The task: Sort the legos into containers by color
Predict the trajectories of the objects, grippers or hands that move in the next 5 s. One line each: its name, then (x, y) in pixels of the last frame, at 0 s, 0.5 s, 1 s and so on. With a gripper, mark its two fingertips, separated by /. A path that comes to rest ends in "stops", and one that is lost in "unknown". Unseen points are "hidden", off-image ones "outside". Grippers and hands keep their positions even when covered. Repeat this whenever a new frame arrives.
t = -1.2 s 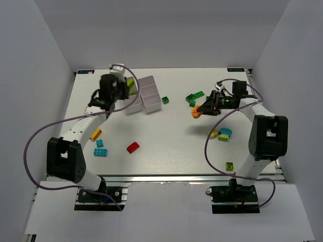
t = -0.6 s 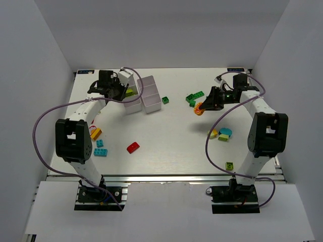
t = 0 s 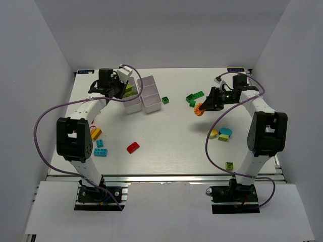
round orange lego: (199, 109) (194, 103) (172, 92) (151, 78) (147, 78) (146, 80) (147, 82) stops
robot's left gripper: (122, 90)/(125, 92) (119, 88)/(127, 93) (109, 89)/(112, 88) (100, 117)/(110, 111) (101, 120)/(111, 112) (97, 123)/(109, 113) (95, 124)/(107, 114) (96, 124)/(107, 113) (103, 116)/(104, 115) (100, 120)/(110, 109) (101, 118)/(111, 107)
robot's right gripper: (199, 108)/(202, 110) (196, 104)/(199, 104) (171, 96)/(173, 92) (150, 77)/(153, 72) (145, 79)/(149, 75) (146, 83)/(150, 80) (144, 84)/(151, 78) (148, 83)/(156, 77) (184, 76)/(185, 76) (199, 120)/(205, 109) (212, 139)/(210, 124)

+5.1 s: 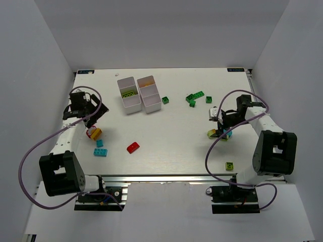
yellow and lime lego: (212, 134) (212, 134) (212, 134) (212, 134) (212, 133) (212, 133) (208, 134) (205, 135) (203, 136) stops
robot's left gripper: (96, 120)/(107, 110) (95, 116)/(107, 106) (99, 121)/(110, 111) (100, 118)/(111, 109) (104, 116)/(114, 107) (122, 113)/(131, 107) (145, 113)/(153, 109) (144, 112)/(152, 109) (142, 113)/(151, 110) (142, 115)/(150, 112) (141, 116)/(150, 113)
robot's right gripper: (210, 136)/(209, 121) (211, 133)/(211, 117) (215, 139)/(212, 124) (216, 138)/(212, 124) (215, 138)/(211, 126) (214, 134)/(212, 130) (212, 138)/(207, 127) (209, 134)/(203, 121) (204, 141)/(197, 128) (202, 145)/(195, 132) (204, 140)/(197, 129)

